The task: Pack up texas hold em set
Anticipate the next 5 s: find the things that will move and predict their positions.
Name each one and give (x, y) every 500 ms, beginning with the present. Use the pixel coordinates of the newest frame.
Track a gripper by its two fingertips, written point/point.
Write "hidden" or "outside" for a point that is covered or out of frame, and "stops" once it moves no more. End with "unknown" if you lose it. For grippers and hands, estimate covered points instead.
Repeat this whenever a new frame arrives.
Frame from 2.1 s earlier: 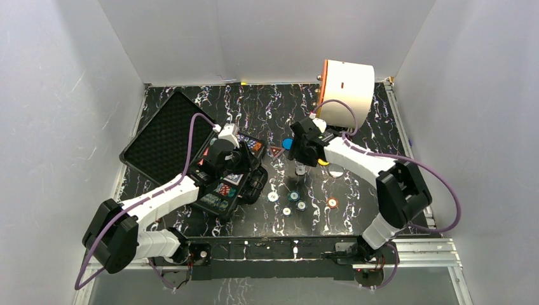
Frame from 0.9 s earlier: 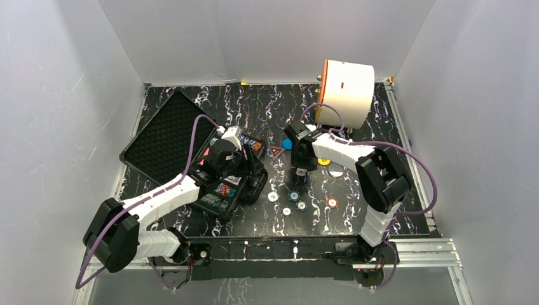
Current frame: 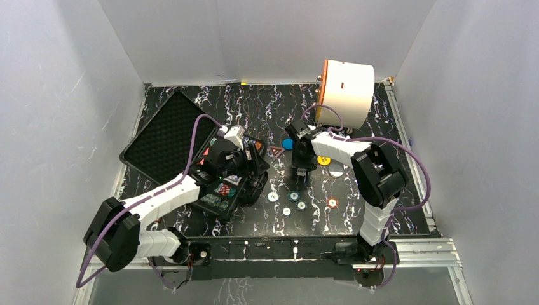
small stack of purple poker chips: (301, 172) (299, 170) (294, 168) (287, 167) (285, 166) (285, 166) hidden hidden hidden hidden hidden
robot's left gripper: (256, 166)/(269, 166) (258, 169)/(273, 168) (269, 176)/(281, 175) (277, 172)/(285, 171) (281, 167)/(283, 166) (281, 165)/(281, 165) (256, 140)/(256, 140) (250, 140)/(250, 140) (248, 137)/(248, 137) (243, 135)/(243, 135) (245, 135)/(245, 135)
robot's right gripper: (297, 170)/(307, 170) (297, 170)/(307, 171) (288, 166)/(298, 170) (282, 164)/(290, 169) (279, 162)/(287, 169) (278, 158)/(293, 168) (297, 136)/(315, 144) (298, 144)/(316, 151) stops

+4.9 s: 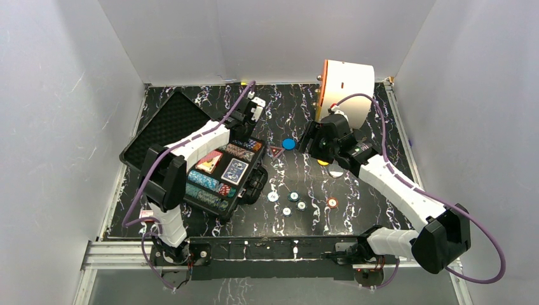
robot's left gripper: (242, 135)/(242, 135) (246, 135)/(246, 135) (244, 140)/(245, 140) (244, 139)/(246, 140) (246, 131)/(248, 133) (230, 130)/(252, 135) (209, 124)/(235, 127) (207, 126)/(233, 129) (208, 127)/(234, 130) (208, 127)/(234, 130) (195, 106)/(224, 107)
robot's right gripper: (296, 146)/(314, 153) (295, 147)/(313, 154) (295, 147)/(313, 154) (294, 149)/(311, 156) (297, 151)/(310, 156) (287, 154)/(303, 157) (272, 157)/(289, 156) (271, 152)/(289, 149) (271, 150)/(286, 146) (279, 154)/(295, 151) (273, 144)/(290, 142)

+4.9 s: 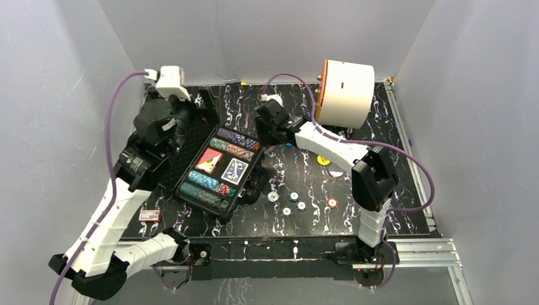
blue round button: (290, 142) (290, 142) (290, 142) (290, 142) (290, 142) (290, 142) hidden hidden (285, 141) (277, 139) (267, 136)
robot's left gripper: (189, 98)/(219, 98) (170, 86)/(203, 85) (171, 87)/(203, 87) (175, 91)/(207, 91) (174, 92)/(206, 92) (181, 100)/(211, 100) (193, 105)/(222, 106) (193, 105)/(222, 106) (195, 105)/(224, 107) (195, 105)/(224, 107) (186, 91)/(216, 93)
robot's right gripper: (262, 142)/(278, 139) (214, 155)/(227, 145) (204, 162)/(215, 151) (202, 164)/(214, 149) (208, 158)/(223, 144) (271, 135)/(289, 134) (283, 144)/(301, 144) (281, 141)/(295, 140) (280, 138)/(293, 137) (280, 139)/(292, 138) (244, 132)/(256, 129)

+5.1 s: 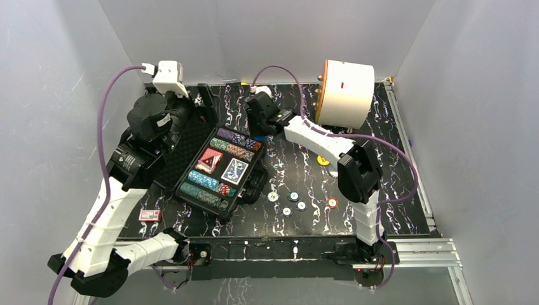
blue round button: (260, 136) (212, 160) hidden hidden (210, 160) stops
robot's left gripper: (188, 94)/(218, 95) (174, 87)/(206, 88) (174, 87)/(206, 89) (174, 87)/(206, 89) (174, 87)/(206, 89) (181, 101)/(211, 102) (202, 128)/(228, 127) (204, 128)/(229, 126) (205, 128)/(230, 127) (195, 123)/(222, 120) (173, 112)/(203, 109)
robot's right gripper: (252, 132)/(264, 129) (207, 160)/(218, 153) (204, 160)/(215, 152) (200, 162)/(214, 152) (206, 153)/(224, 143) (285, 147)/(308, 147) (324, 168)/(347, 175) (326, 171)/(345, 178) (331, 165)/(345, 171) (299, 146)/(315, 149) (245, 162)/(260, 157)

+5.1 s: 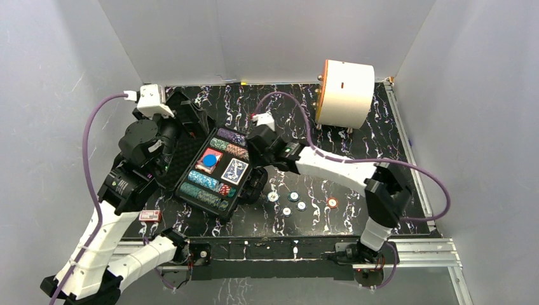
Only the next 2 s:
robot's right gripper: (251, 159)/(266, 155) (229, 171)/(243, 165) (226, 170)/(245, 162) (266, 147)/(287, 147) (319, 162)/(338, 168)

